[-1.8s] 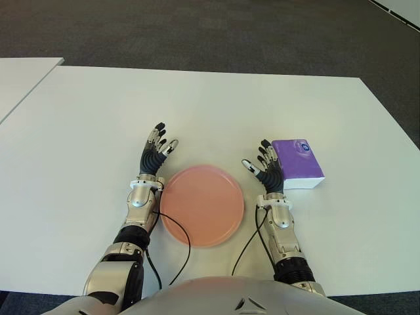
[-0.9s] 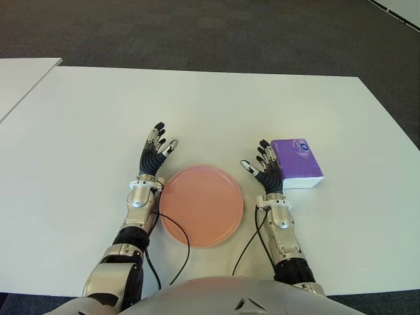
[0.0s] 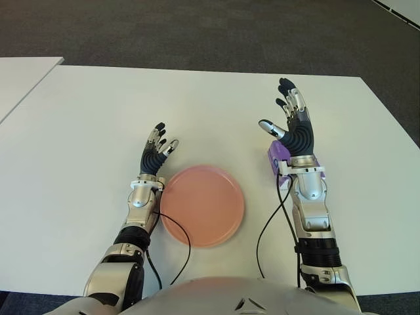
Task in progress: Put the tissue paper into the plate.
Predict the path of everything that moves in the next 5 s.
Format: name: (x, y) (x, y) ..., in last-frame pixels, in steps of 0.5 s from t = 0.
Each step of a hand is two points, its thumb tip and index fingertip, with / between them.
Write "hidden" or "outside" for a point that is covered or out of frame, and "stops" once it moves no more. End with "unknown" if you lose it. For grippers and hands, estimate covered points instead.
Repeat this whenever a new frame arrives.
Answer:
right robot hand: (261, 123)/(282, 79) (271, 114)/(293, 51) (278, 121)/(291, 66) (284, 128)/(289, 81) (289, 137)/(288, 99) (290, 155)/(288, 122) (292, 160)/(288, 127) (291, 164)/(289, 132) (291, 166)/(287, 134) (290, 171)/(286, 137) (290, 180)/(283, 145)

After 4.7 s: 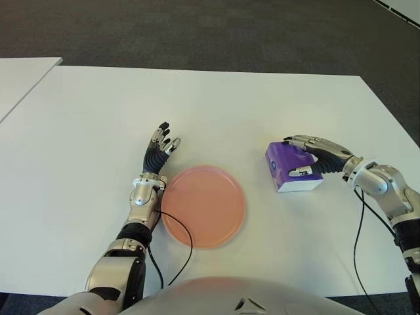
purple tissue pack: (293, 166) (291, 166) (288, 166) (285, 165) (285, 165) (287, 164) (292, 161) (294, 156) stops
right robot hand: (290, 173)/(285, 138) (290, 185)/(282, 149) (289, 197)/(278, 160) (288, 203)/(276, 166) (287, 204)/(275, 167) (289, 200)/(278, 163) (293, 190)/(285, 153) (297, 169)/(297, 116) (289, 175)/(287, 122) (288, 178)/(285, 128) (289, 176)/(287, 129)

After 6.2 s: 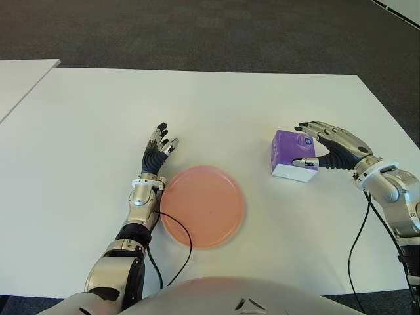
purple tissue pack: (294, 156) (294, 156) (294, 156) (294, 156) (294, 156) (294, 156) (285, 153) (274, 146) (271, 144) stops
right robot hand: (293, 162)/(299, 124) (289, 165)/(293, 127) (286, 167)/(290, 130) (285, 169)/(288, 133) (285, 169)/(288, 133) (284, 169)/(287, 133) (271, 177)/(271, 141) (262, 174)/(259, 136) (258, 170)/(253, 133) (253, 166)/(250, 134) (251, 164)/(251, 135)

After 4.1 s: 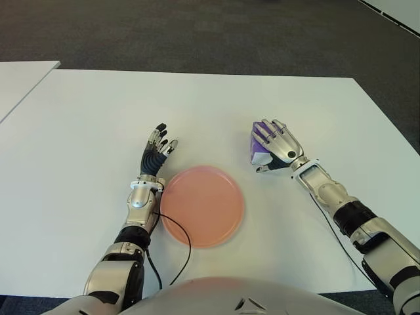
purple tissue pack: (270, 144) (270, 145) (271, 146) (272, 148) (274, 149) (273, 148) (273, 148) (263, 154) (267, 144) (267, 145) (262, 149)
right robot hand: (257, 170)/(253, 133) (252, 165)/(249, 134) (251, 163)/(252, 135) (249, 162)/(255, 136) (247, 161)/(256, 136) (246, 157)/(256, 134) (246, 157)/(257, 134) (238, 160)/(253, 136) (244, 146)/(265, 125) (245, 144)/(267, 123) (241, 147)/(262, 126)

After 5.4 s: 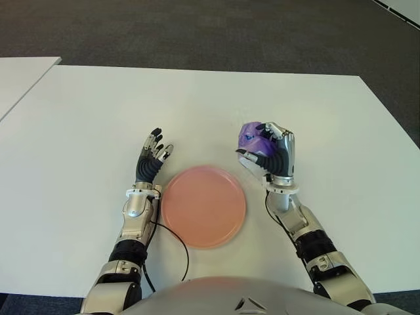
purple tissue pack: (258, 152) (227, 164) (206, 176) (198, 183) (199, 188) (202, 192) (207, 193) (213, 194) (214, 193) (217, 189) (219, 186)
pink round plate: (203, 206) (203, 206) (203, 206) (203, 206) (203, 206) (203, 206) (203, 206) (203, 206) (203, 205) (206, 201) (208, 198)
right robot hand: (237, 150)/(257, 128) (208, 177)/(220, 145) (189, 200)/(191, 160) (183, 211)/(180, 170) (183, 216)/(180, 176) (186, 218)/(181, 181) (190, 226)/(178, 188) (193, 230)/(171, 184) (197, 228)/(176, 178) (205, 204)/(192, 152) (214, 181)/(209, 129)

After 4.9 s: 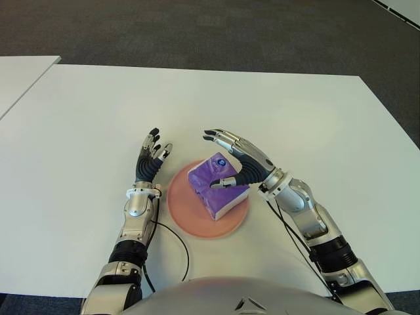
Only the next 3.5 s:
right robot hand: (211, 185)/(205, 131) (220, 168)/(222, 120) (242, 149)/(249, 106) (256, 143)/(270, 108) (259, 148)/(280, 120) (257, 150)/(279, 127) (252, 150)/(272, 129) (246, 150)/(265, 131)

